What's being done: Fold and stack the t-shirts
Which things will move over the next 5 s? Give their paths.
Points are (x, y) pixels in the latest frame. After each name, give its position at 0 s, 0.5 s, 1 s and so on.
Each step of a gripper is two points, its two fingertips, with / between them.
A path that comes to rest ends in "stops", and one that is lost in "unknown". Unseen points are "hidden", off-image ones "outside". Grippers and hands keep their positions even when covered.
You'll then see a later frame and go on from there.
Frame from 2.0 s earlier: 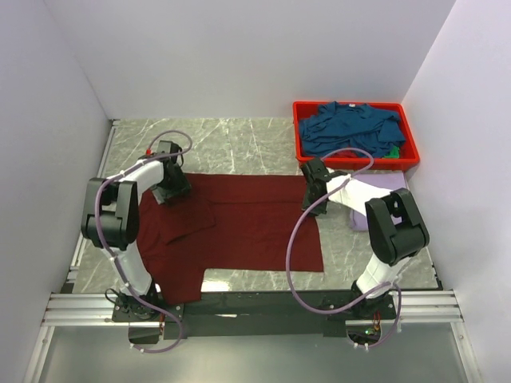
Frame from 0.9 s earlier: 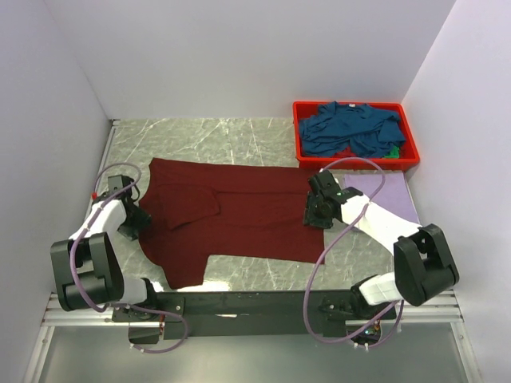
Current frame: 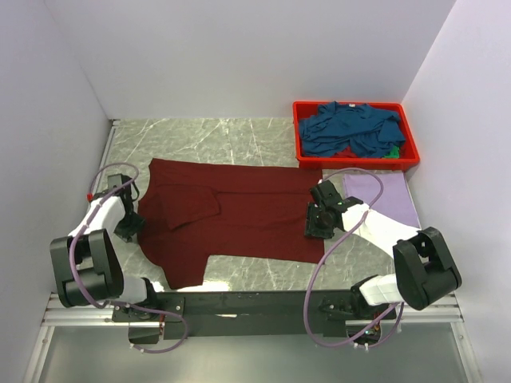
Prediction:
dark red t-shirt: (225, 215) (225, 215) (225, 215) (225, 215) (225, 215) (225, 215) (226, 214) (225, 204) (225, 198) stops
robot's left gripper: (130, 240)/(137, 233) (138, 243)/(144, 236) (137, 246)/(144, 239) (142, 239)/(142, 239) (142, 238)/(142, 238) (141, 239)/(141, 239) (135, 229)/(135, 229) (134, 212)/(134, 212) (143, 198)/(143, 198) (148, 200)/(148, 200) (139, 201)/(152, 190)
robot's right gripper: (305, 235)/(315, 237) (306, 236)/(315, 237) (307, 241)/(317, 243) (312, 249)/(323, 251) (312, 256)/(323, 258) (316, 260)/(317, 260) (321, 258)/(321, 258) (324, 228)/(324, 228) (324, 214)/(324, 214) (322, 212)/(322, 212) (321, 203)/(331, 205)

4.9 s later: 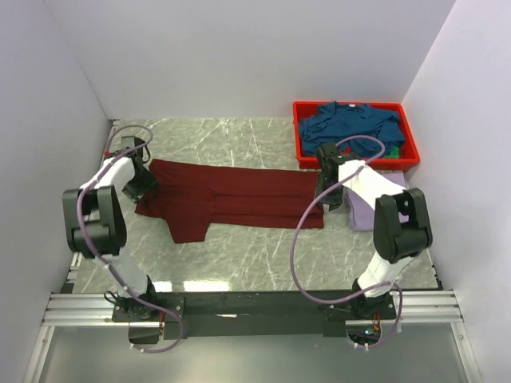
dark red t-shirt: (226, 197) (226, 197) (226, 197) (227, 196) (229, 195) (230, 195) (230, 196) (231, 200) (232, 203) (233, 206) (234, 207)
robot's left gripper: (140, 201)/(152, 192) (161, 226)/(177, 215) (178, 236)/(180, 236) (180, 180)/(181, 180) (176, 166)/(196, 159) (140, 200)/(151, 190) (138, 216)/(146, 208) (136, 235)/(145, 225) (149, 216)/(160, 204) (160, 216)/(169, 207) (160, 226)/(170, 217)
robot's right gripper: (320, 207)/(330, 209) (312, 211)/(324, 212) (301, 224)/(312, 224) (301, 220)/(313, 220) (296, 206)/(307, 207) (302, 221)/(309, 224) (309, 219)/(315, 224) (326, 225)/(333, 230) (291, 203)/(299, 204) (205, 209)/(212, 206) (195, 210)/(201, 207)

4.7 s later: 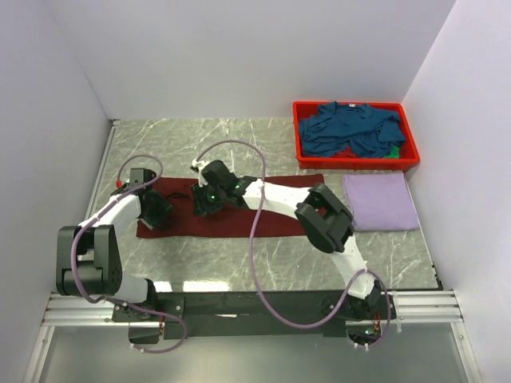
robot's left gripper: (160, 224)/(169, 214) (160, 227)/(169, 218) (158, 220)/(169, 209) (162, 208)/(174, 198) (166, 206)/(179, 196) (171, 205)/(183, 195) (180, 201)/(188, 190) (194, 196)/(199, 186) (197, 195)/(200, 186) (197, 197)/(200, 189) (198, 203)/(200, 193)
robot's right gripper: (194, 214)/(200, 211) (208, 189)/(215, 188) (213, 183)/(219, 182) (213, 184)/(219, 183) (215, 184)/(221, 183) (215, 185)/(217, 184) stops

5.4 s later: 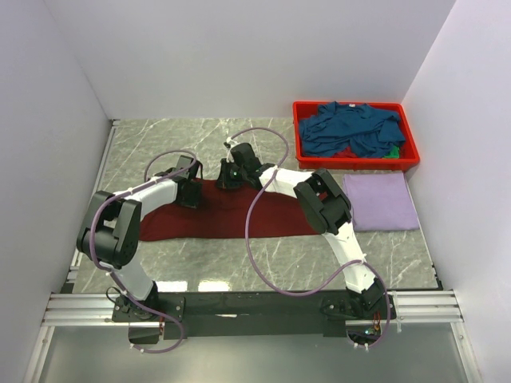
robot's left gripper: (197, 201)/(199, 193) (195, 194)/(195, 194) (182, 185)/(182, 185) (177, 187)/(177, 187) (171, 192)/(171, 192) (168, 200)/(168, 200) (161, 212)/(164, 209) (153, 210)/(161, 203) (165, 209)/(166, 208) (161, 210)/(165, 204) (154, 216)/(165, 203)
robot's right gripper: (216, 185)/(216, 185) (217, 185)/(217, 185) (223, 187)/(223, 187) (221, 184)/(221, 184) (219, 194)/(219, 194) (215, 204)/(215, 204) (217, 219)/(221, 214) (211, 204)/(216, 202) (211, 209)/(215, 209) (222, 204)/(226, 204) (260, 210)/(268, 209)

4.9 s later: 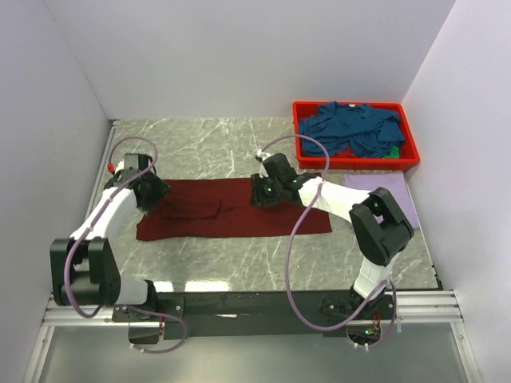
dark red t-shirt: (234, 207) (227, 211) (220, 213) (218, 212) (217, 211) (213, 205) (211, 202) stops
robot's left gripper: (155, 207)/(166, 194) (147, 227)/(158, 215) (151, 164)/(165, 157) (151, 152)/(167, 143) (185, 175)/(198, 170) (194, 166)/(206, 163) (190, 161)/(211, 157) (172, 172)/(195, 162) (176, 257)/(198, 247) (177, 267)/(199, 257) (185, 273)/(198, 267)
robot's right gripper: (251, 203)/(258, 202) (267, 225)/(275, 222) (218, 266)/(224, 260) (241, 257)/(248, 251) (241, 262)/(248, 257) (228, 264)/(235, 259) (216, 253)/(223, 248) (263, 250)/(272, 246) (260, 256)/(268, 253) (259, 260)/(264, 258) (262, 258)/(262, 258)

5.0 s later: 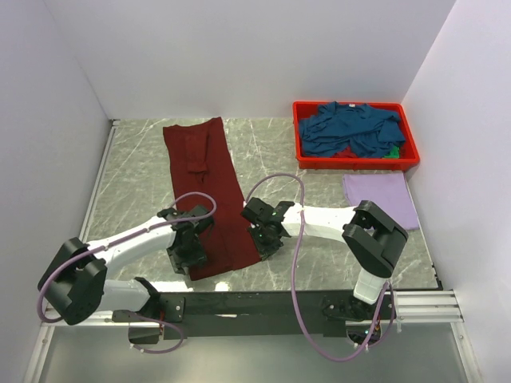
dark red t-shirt: (211, 202) (211, 203) (212, 211) (211, 204) (209, 195) (208, 191) (208, 190) (208, 191) (208, 194) stops
robot's left gripper: (185, 273)/(198, 267) (189, 278)/(196, 275) (198, 279)/(198, 279) (209, 285)/(209, 285) (187, 222)/(187, 222) (181, 201)/(181, 201) (172, 207)/(184, 199) (206, 222)/(211, 219) (212, 234)/(217, 232) (207, 231)/(212, 228) (200, 241)/(203, 238)
robot's right gripper: (262, 258)/(262, 258) (262, 258)/(262, 258) (263, 259)/(263, 259) (275, 253)/(275, 253) (242, 192)/(242, 192) (239, 179)/(239, 179) (240, 184)/(246, 183) (224, 193)/(226, 193) (212, 180)/(216, 180) (228, 203)/(234, 205) (254, 222)/(257, 225)

